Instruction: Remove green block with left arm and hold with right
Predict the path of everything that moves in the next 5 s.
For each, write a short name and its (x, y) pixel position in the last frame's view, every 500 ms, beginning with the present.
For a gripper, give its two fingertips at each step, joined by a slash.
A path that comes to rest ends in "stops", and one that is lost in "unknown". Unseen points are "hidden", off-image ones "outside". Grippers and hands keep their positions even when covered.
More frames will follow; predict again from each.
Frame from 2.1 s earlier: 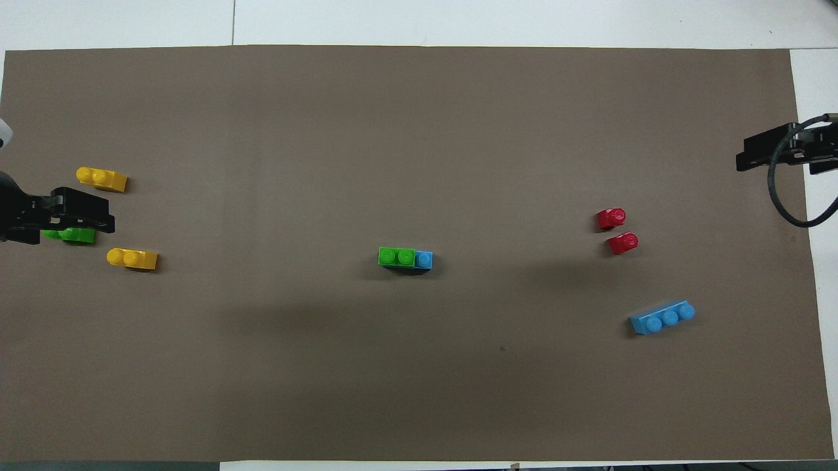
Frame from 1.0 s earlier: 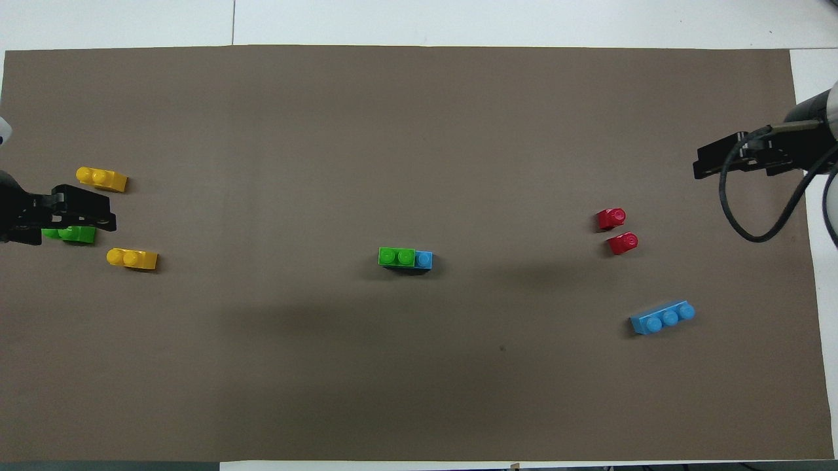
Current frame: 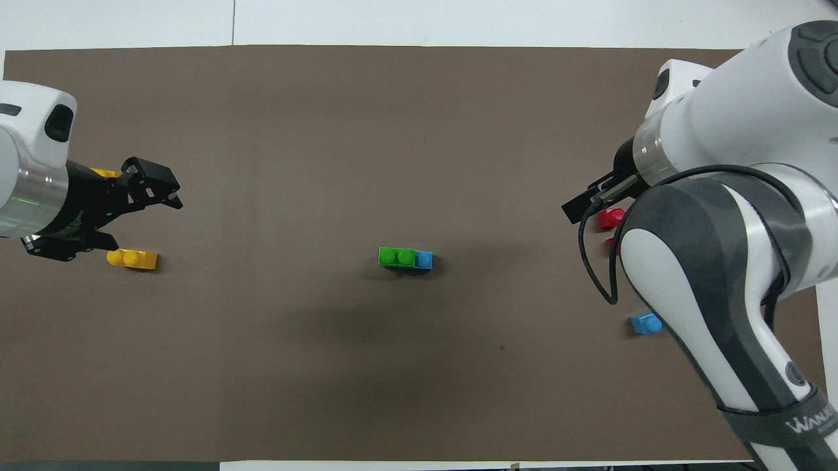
robot's left gripper: (171, 201)/(112, 239) (190, 205)/(133, 248) (220, 215)/(173, 269) (280, 219)/(262, 284) (320, 220)/(316, 283) (350, 227)/(352, 284) (364, 224)/(369, 278) (367, 221)/(375, 272) (377, 227)/(385, 275) stops
robot's right gripper: (624, 178)/(574, 208) (570, 180)/(539, 227) (539, 182)/(524, 234) (489, 197)/(478, 247) (471, 207)/(464, 257) (451, 220)/(449, 268) (437, 231)/(436, 278) (430, 238)/(428, 284) (428, 239)/(426, 285) (428, 239)/(425, 283) (420, 248)/(418, 281)

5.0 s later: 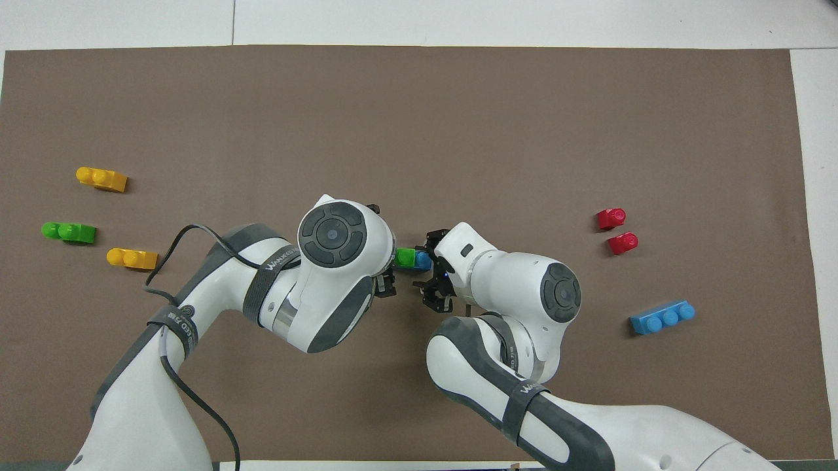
green block: (397, 258) (398, 261) (397, 265) (399, 256) (398, 254) (378, 244) (352, 233) (311, 223) (243, 217) (199, 222) (190, 222)
blue block: (407, 260) (407, 264) (406, 267) (408, 260) (409, 258) (406, 259) (403, 260) (403, 258) (408, 251) (438, 224) (502, 180)
robot's left gripper: (378, 227)/(388, 274) (378, 227)/(388, 274) (379, 226)/(389, 273) (382, 237)/(388, 267) (384, 243)/(387, 262) (379, 236)/(383, 255) (352, 229)/(356, 249) (293, 208)/(295, 227) (227, 204)/(227, 223) (185, 209)/(182, 227) (179, 208)/(175, 225)
robot's right gripper: (419, 248)/(418, 281) (418, 253)/(417, 276) (417, 255)/(416, 272) (419, 250)/(418, 267) (420, 247)/(419, 264) (416, 250)/(414, 267) (415, 251)/(414, 268) (415, 251)/(413, 268) (420, 245)/(417, 262) (451, 222)/(447, 239) (515, 177)/(506, 193)

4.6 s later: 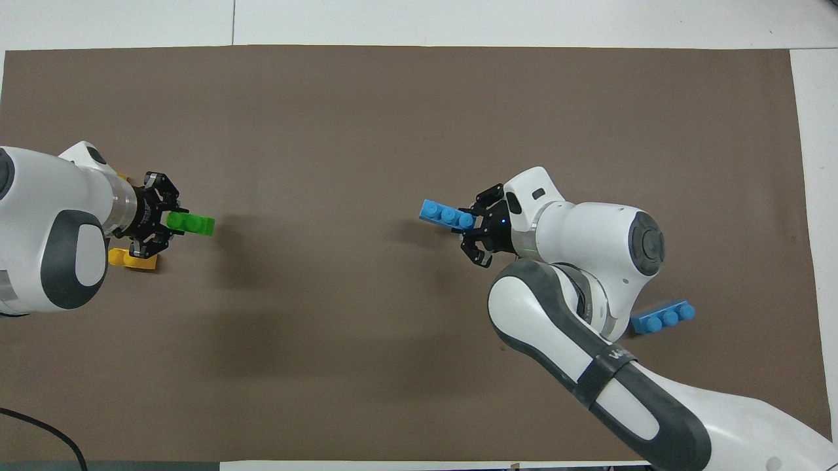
green block: (191, 224) (190, 221) (180, 222) (179, 214) (179, 206) stops
blue block: (446, 216) (519, 169) (594, 137) (635, 142) (666, 147) (663, 150) (658, 157) (655, 163) stops
robot's left gripper: (181, 210)/(177, 228) (180, 207)/(176, 225) (173, 208)/(168, 224) (171, 198)/(166, 214) (171, 192)/(166, 208) (171, 188)/(165, 204) (170, 188)/(165, 204) (169, 185)/(160, 212) (162, 175)/(146, 218) (151, 170)/(132, 217) (145, 161)/(117, 209)
robot's right gripper: (462, 212)/(456, 229) (534, 169)/(525, 184) (611, 142)/(600, 157) (681, 144)/(666, 155) (680, 163)/(664, 168) (676, 164)/(659, 169) (667, 171)/(651, 176) (666, 173)/(649, 178) (676, 180)/(635, 191) (683, 171)/(638, 184) (697, 180)/(651, 195)

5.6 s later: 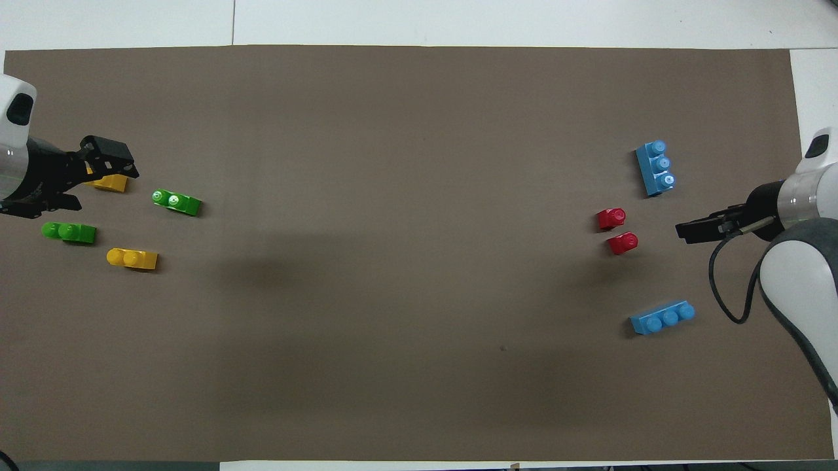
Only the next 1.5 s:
robot's left gripper: (129, 170)/(76, 201) (113, 195)/(48, 211) (106, 211)/(37, 222) (93, 212)/(21, 222)
robot's right gripper: (729, 213)/(680, 230) (773, 203)/(712, 213) (783, 179)/(719, 181) (814, 173)/(746, 173)

